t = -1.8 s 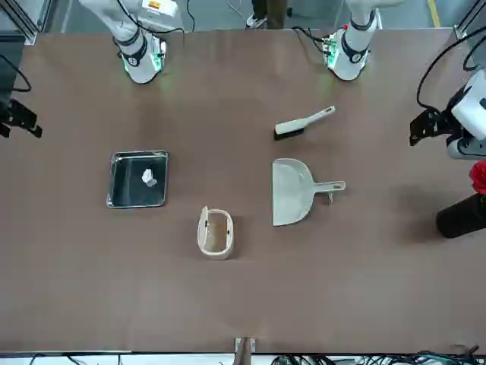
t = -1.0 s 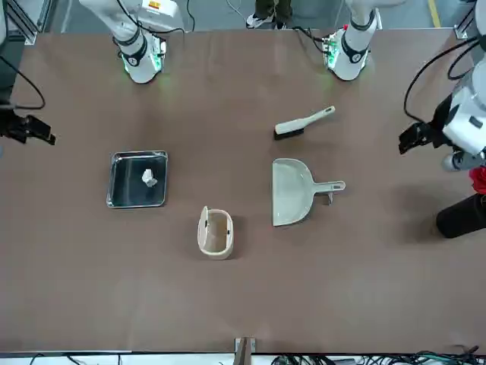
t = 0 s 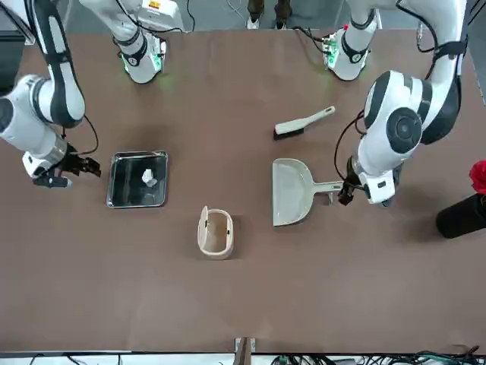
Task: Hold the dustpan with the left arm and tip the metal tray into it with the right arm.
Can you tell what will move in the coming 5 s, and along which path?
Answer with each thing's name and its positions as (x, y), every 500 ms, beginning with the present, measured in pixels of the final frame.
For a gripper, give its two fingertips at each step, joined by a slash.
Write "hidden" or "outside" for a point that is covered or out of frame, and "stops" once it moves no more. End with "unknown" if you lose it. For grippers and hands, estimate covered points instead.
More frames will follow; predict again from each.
metal tray: (137, 179) (137, 179) (137, 179) (137, 179) (138, 180) (139, 180) (141, 181) (137, 180) (132, 177) (132, 169) (145, 159)
crumpled white paper ball: (149, 178) (149, 178) (149, 178) (149, 178) (149, 178) (150, 179) (150, 179) (156, 184) (159, 184) (160, 175) (174, 168)
pale green dustpan: (298, 191) (298, 191) (298, 191) (298, 191) (298, 191) (298, 191) (298, 191) (298, 192) (294, 197) (271, 187) (243, 172)
left gripper: (100, 170)/(99, 176) (108, 174)/(107, 181) (114, 177)/(113, 185) (115, 178)/(114, 185) (115, 180)/(114, 185) (115, 181)/(115, 185) (116, 181)/(115, 185) (110, 178)/(109, 182) (104, 178)/(103, 181) (103, 171)/(102, 175) (114, 160)/(113, 164)
right gripper: (339, 197)/(344, 205) (335, 197)/(341, 207) (332, 196)/(338, 208) (329, 194)/(333, 208) (325, 194)/(327, 205) (325, 195)/(328, 206) (326, 197)/(328, 206) (326, 198)/(328, 207) (323, 202)/(326, 210) (300, 191)/(301, 199) (269, 175)/(271, 183)

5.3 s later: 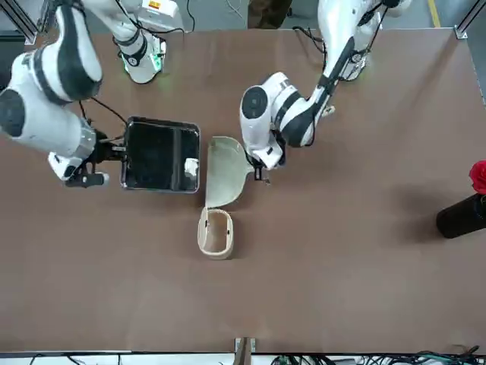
metal tray: (161, 155) (179, 154) (187, 156) (193, 164) (191, 166) (171, 161) (140, 153) (124, 157) (120, 163) (128, 174) (130, 177)
crumpled white paper ball: (191, 167) (210, 168) (215, 160) (228, 169) (228, 178) (238, 181) (252, 179) (269, 190) (275, 208) (271, 226) (250, 226)
pale green dustpan: (232, 170) (226, 167) (226, 167) (226, 167) (228, 167) (238, 169) (254, 167) (271, 177) (276, 195) (275, 219) (262, 234)
left gripper: (130, 153)/(129, 157) (157, 140)/(156, 144) (176, 135)/(174, 138) (181, 143)/(178, 146) (180, 144)/(177, 147) (156, 142)/(154, 146) (109, 145)/(109, 150) (91, 157)/(90, 161) (91, 166)/(91, 170) (102, 179)/(102, 183) (104, 182)/(104, 186)
right gripper: (257, 172)/(259, 180) (251, 168)/(253, 176) (251, 168)/(253, 176) (251, 169)/(253, 177) (254, 169)/(255, 177) (264, 172)/(265, 180) (279, 174)/(280, 182) (300, 185)/(301, 194) (311, 195)/(313, 204) (311, 212)/(313, 222) (299, 224)/(300, 233)

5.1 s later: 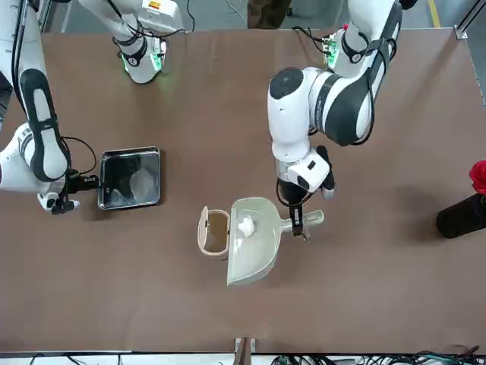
crumpled white paper ball: (246, 226) (230, 228) (225, 234) (218, 238) hidden hidden hidden hidden hidden hidden hidden
pale green dustpan: (260, 237) (248, 249) (241, 253) (235, 256) (235, 254) (245, 247) (284, 226) (295, 203) (298, 192) stops
left gripper: (105, 182)/(105, 186) (103, 181)/(102, 188) (90, 178)/(89, 185) (72, 173)/(71, 180) (68, 158)/(66, 166) (67, 143)/(66, 152) (62, 134)/(59, 141) (58, 126)/(56, 134) (58, 123)/(56, 131) (62, 122)/(60, 131) (64, 123)/(62, 132)
right gripper: (296, 226)/(298, 236) (286, 233)/(288, 243) (276, 237)/(279, 246) (267, 240)/(270, 249) (267, 238)/(270, 247) (278, 231)/(280, 240) (320, 208)/(321, 218) (326, 191)/(327, 200) (328, 186)/(329, 195) (328, 185)/(329, 194) (330, 188)/(331, 199)

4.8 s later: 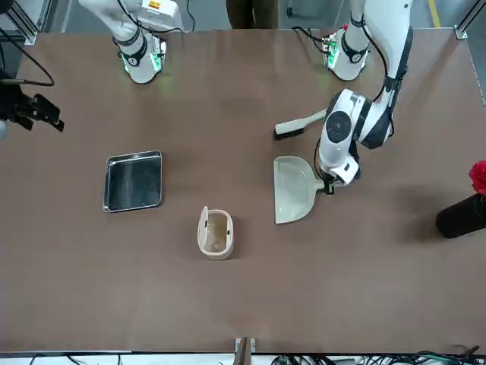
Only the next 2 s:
right gripper: (328, 186)/(330, 195) (332, 191)/(333, 205) (369, 191)/(376, 197) (380, 172)/(386, 179) (392, 153)/(396, 161)

